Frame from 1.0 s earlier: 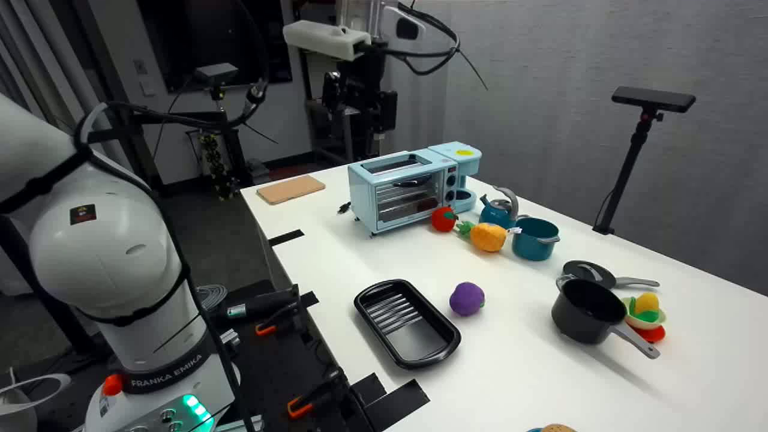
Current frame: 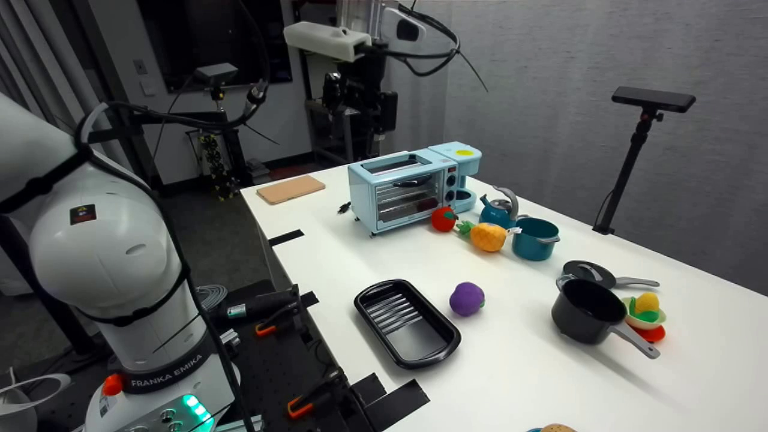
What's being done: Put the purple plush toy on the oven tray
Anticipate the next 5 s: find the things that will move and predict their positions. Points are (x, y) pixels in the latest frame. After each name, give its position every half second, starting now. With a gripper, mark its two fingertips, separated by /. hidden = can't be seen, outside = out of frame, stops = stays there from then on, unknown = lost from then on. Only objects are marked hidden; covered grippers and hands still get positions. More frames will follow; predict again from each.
gripper: (373, 153)/(340, 137) (373, 153)/(340, 137) (373, 155)/(340, 139) (386, 170)/(354, 153) (415, 199)/(384, 182) (433, 218)/(404, 199) (433, 219)/(404, 199) (439, 226)/(410, 206) (461, 251)/(432, 233) (479, 282)/(451, 265) (489, 299)/(461, 281)

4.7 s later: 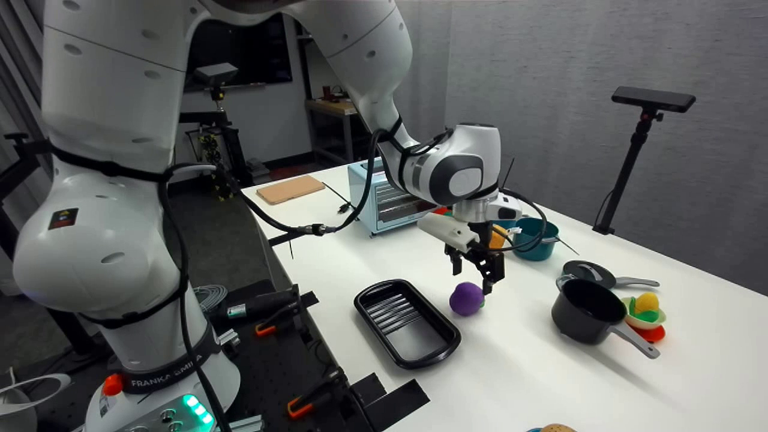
purple plush toy: (467, 299) (467, 299) (464, 275) (459, 249) (437, 226) (422, 227) (419, 238) (417, 254) (406, 271) (397, 283) (383, 302)
gripper: (486, 291)/(458, 274) (487, 302)/(461, 285) (479, 289)/(467, 281) (468, 247)/(463, 243) (445, 225)/(439, 222) (428, 224)/(422, 222) (425, 235)/(418, 233) (422, 251)/(415, 250) (412, 268)/(404, 266) (418, 275)/(388, 267) (423, 270)/(386, 261)

